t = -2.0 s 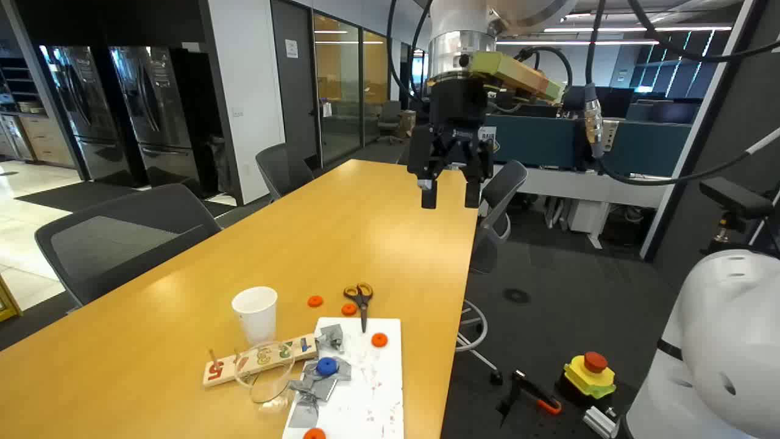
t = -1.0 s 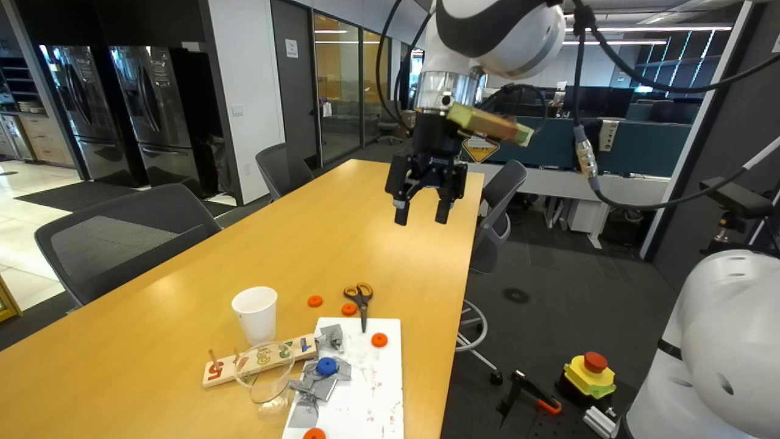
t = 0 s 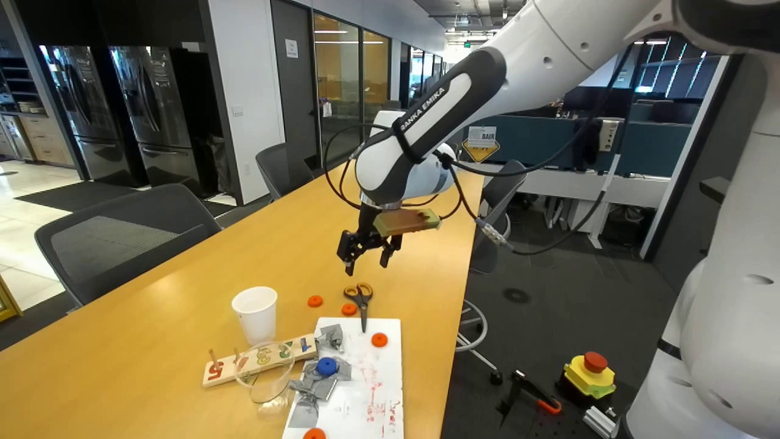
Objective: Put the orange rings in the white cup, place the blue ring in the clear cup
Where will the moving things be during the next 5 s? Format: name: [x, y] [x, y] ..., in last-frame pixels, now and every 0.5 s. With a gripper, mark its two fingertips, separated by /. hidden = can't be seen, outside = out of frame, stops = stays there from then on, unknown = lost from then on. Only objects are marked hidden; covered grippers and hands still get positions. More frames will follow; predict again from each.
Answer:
orange ring: [314, 301] [314, 301] [314, 301] [314, 301] [314, 301] [314, 301] [314, 301] [320, 298] [318, 295] [298, 276] [278, 267]
gripper: [382, 266]/[351, 274] [363, 269]/[334, 279] [350, 275]/[324, 287] [343, 283]/[318, 296] [338, 285]/[313, 298] [335, 288]/[310, 301] [334, 289]/[309, 302] [329, 293]/[314, 301] [324, 291]/[313, 297] [305, 273]/[292, 279] [286, 262]/[271, 269]

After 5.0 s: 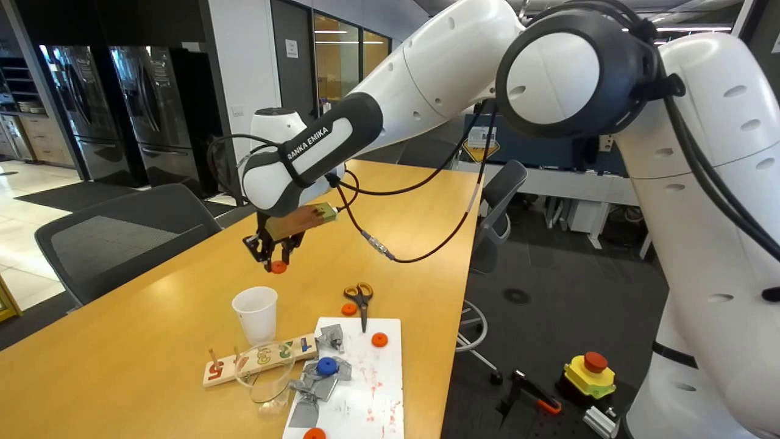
orange ring: [278, 267] [265, 281] hidden hidden hidden hidden hidden hidden hidden hidden hidden
gripper: [286, 262]/[271, 269] [273, 276]/[257, 283] [271, 288]/[254, 295] [280, 281]/[247, 294] [311, 265]/[277, 281] [343, 268]/[306, 279] [353, 285]/[315, 287] [354, 301]/[320, 297] [356, 303]/[325, 297] [356, 304]/[325, 297] [357, 309]/[328, 302]

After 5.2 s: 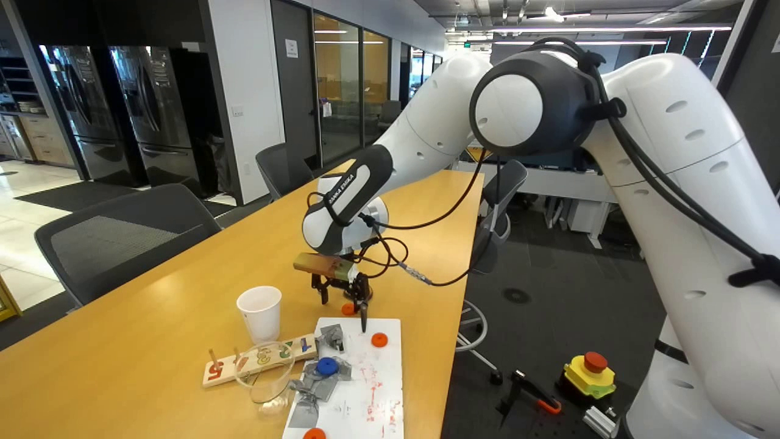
orange ring: [349, 310] [347, 308] [342, 307] [334, 307] [330, 303] [312, 292] [281, 279] [268, 280] hidden hidden hidden
gripper: [357, 310]/[327, 303] [357, 310]/[328, 303] [351, 309]/[329, 303] [345, 306]/[333, 303] [343, 304]/[331, 300] [327, 291]/[315, 287] [294, 276]/[280, 271] [279, 279]/[264, 274] [279, 284]/[261, 279] [290, 283]/[253, 273] [332, 268]/[291, 265]

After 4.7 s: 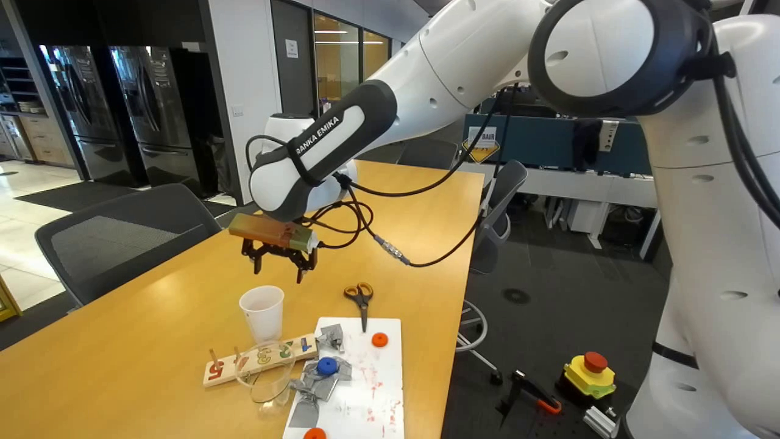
orange ring: [379, 340] [379, 340] [379, 340] [379, 340] [379, 340] [379, 340] [379, 340] [379, 339] [380, 337] [350, 317] [303, 295]
gripper: [298, 280]/[259, 272] [356, 265]/[316, 265] [410, 290]/[376, 300] [407, 318]/[377, 334] [397, 326]/[368, 343] [393, 326]/[365, 343] [394, 328]/[367, 345] [390, 330]/[370, 343] [385, 333]/[373, 341] [355, 312]/[341, 320] [310, 291]/[294, 298]

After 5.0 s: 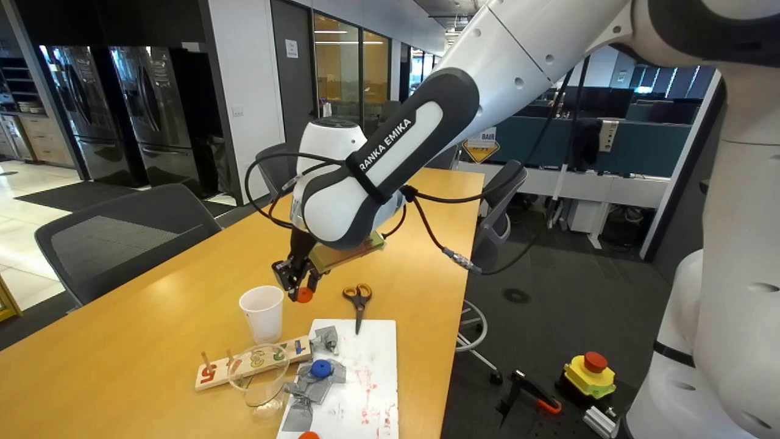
orange ring: [303, 295] [278, 286] [266, 288] hidden hidden hidden hidden hidden hidden hidden hidden
gripper: [310, 291]/[294, 298] [284, 282]/[268, 288] [271, 285]/[256, 291] [277, 286]/[252, 297] [288, 278]/[251, 293] [323, 281]/[286, 299] [355, 313]/[321, 340] [355, 350]/[320, 380] [342, 376]/[305, 408] [334, 401]/[296, 438] [337, 418]/outside

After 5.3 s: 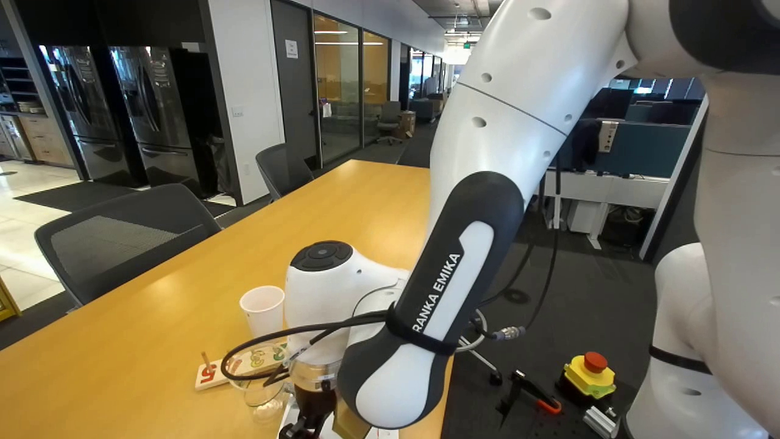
orange ring: hidden [310, 437] [310, 437] hidden hidden hidden hidden [265, 287] [257, 293] [257, 295] hidden
gripper: [336, 418]/outside [328, 422]/outside [319, 429]/outside [309, 432]/outside [314, 410]/[299, 431] [322, 349]/[307, 367] [296, 298]/[279, 310] [272, 282]/[255, 292] [265, 291]/[249, 300] [267, 290]/[247, 301] [279, 277]/[243, 295]

